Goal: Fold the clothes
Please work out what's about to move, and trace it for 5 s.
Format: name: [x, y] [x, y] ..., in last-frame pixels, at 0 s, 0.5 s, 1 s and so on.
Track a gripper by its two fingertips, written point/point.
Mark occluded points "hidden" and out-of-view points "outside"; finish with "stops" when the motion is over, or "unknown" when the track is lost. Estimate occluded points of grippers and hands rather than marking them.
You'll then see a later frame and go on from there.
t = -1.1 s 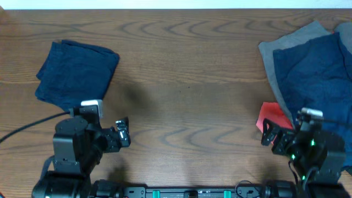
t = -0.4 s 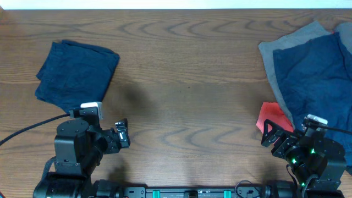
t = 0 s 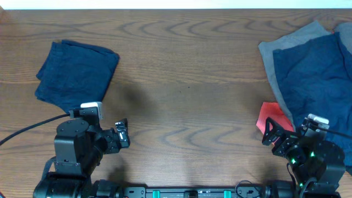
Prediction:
robot's left gripper: [95, 122]/[127, 119] [95, 122]/[127, 119] [95, 122]/[127, 119] [95, 122]/[127, 119] [95, 122]/[127, 119] [92, 127]/[123, 124] [100, 121]/[128, 119] [100, 112]/[128, 112] stops
robot's right gripper: [268, 119]/[297, 128] [257, 111]/[288, 108] [252, 112]/[282, 108] stops

